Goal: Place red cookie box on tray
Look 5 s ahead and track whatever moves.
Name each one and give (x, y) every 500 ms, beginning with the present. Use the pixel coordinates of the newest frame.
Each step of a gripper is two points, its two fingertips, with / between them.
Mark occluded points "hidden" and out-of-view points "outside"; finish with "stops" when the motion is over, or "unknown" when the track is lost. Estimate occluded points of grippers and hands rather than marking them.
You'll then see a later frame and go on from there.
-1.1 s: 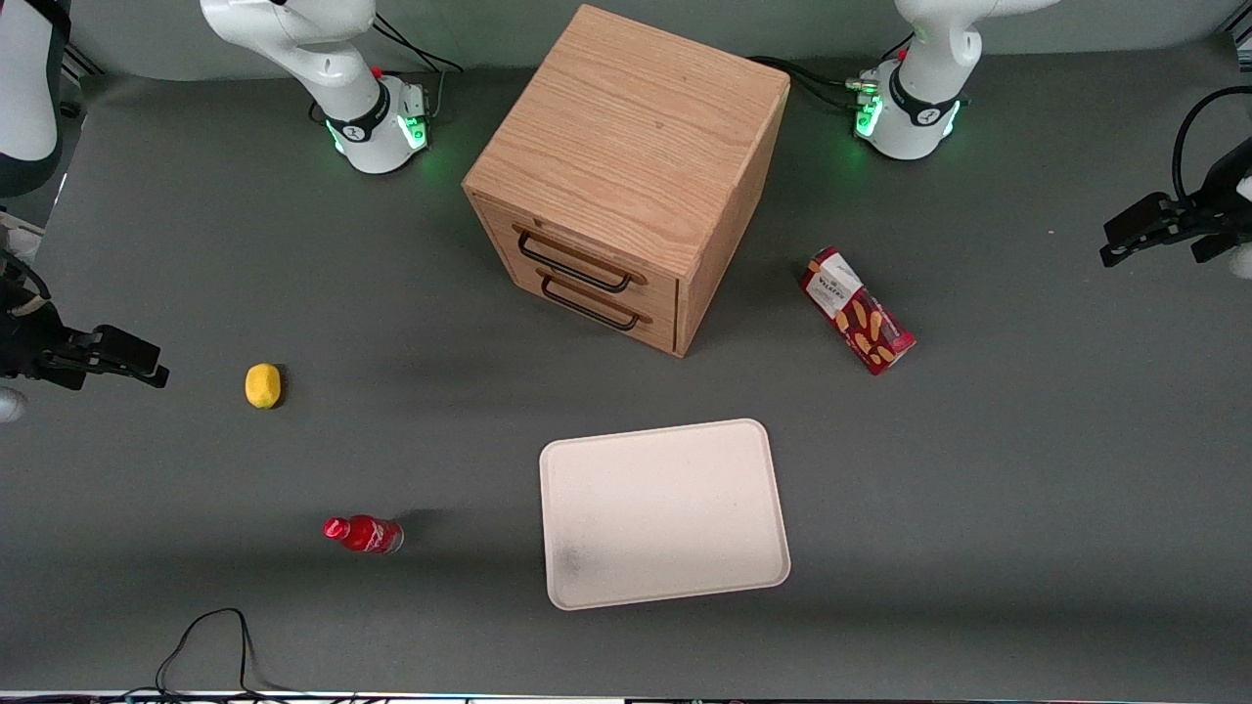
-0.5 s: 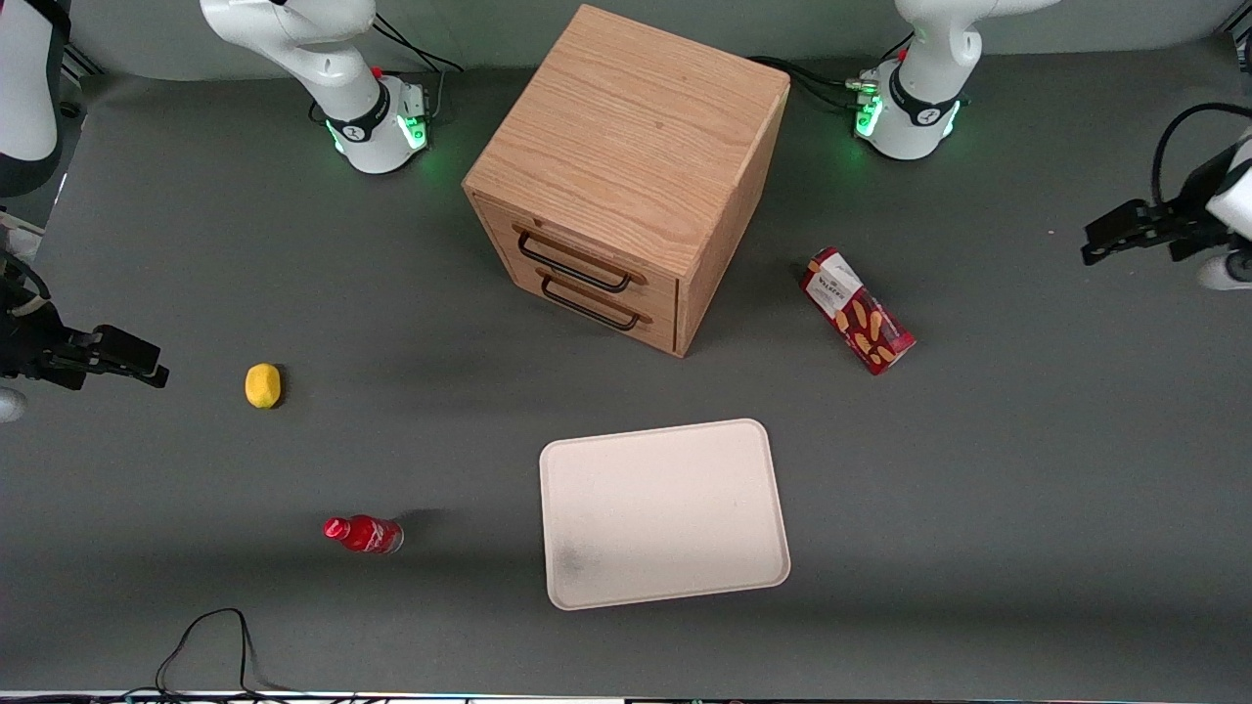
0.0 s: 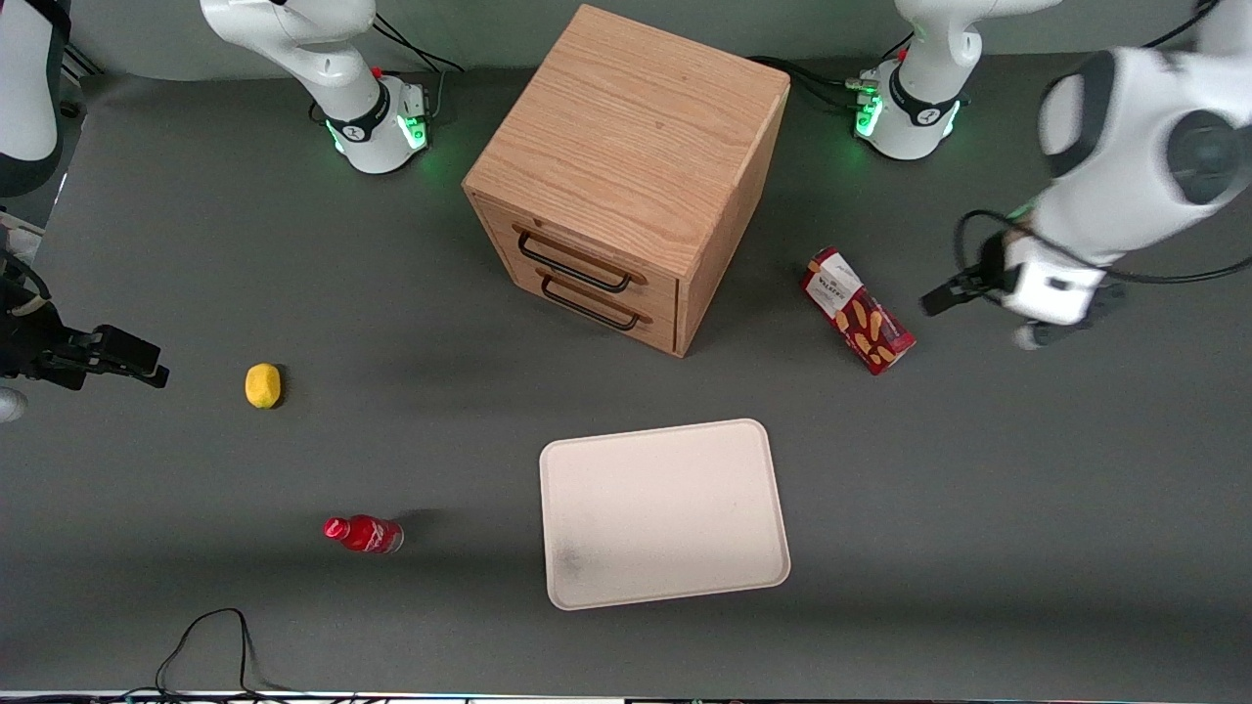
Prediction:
red cookie box: (857, 311) (857, 311) (856, 311) (853, 319) (844, 362) (835, 404) (823, 444) (793, 468) (768, 487) stops
gripper: (929, 308)/(982, 280) (843, 314)/(885, 285) (838, 318)/(872, 293) (850, 308)/(853, 306) (851, 324)/(853, 323) (846, 368)/(849, 367) (822, 447)/(824, 447) (796, 494)/(799, 494) (765, 481)/(767, 481) (758, 493)/(776, 491) (744, 502)/(802, 495)

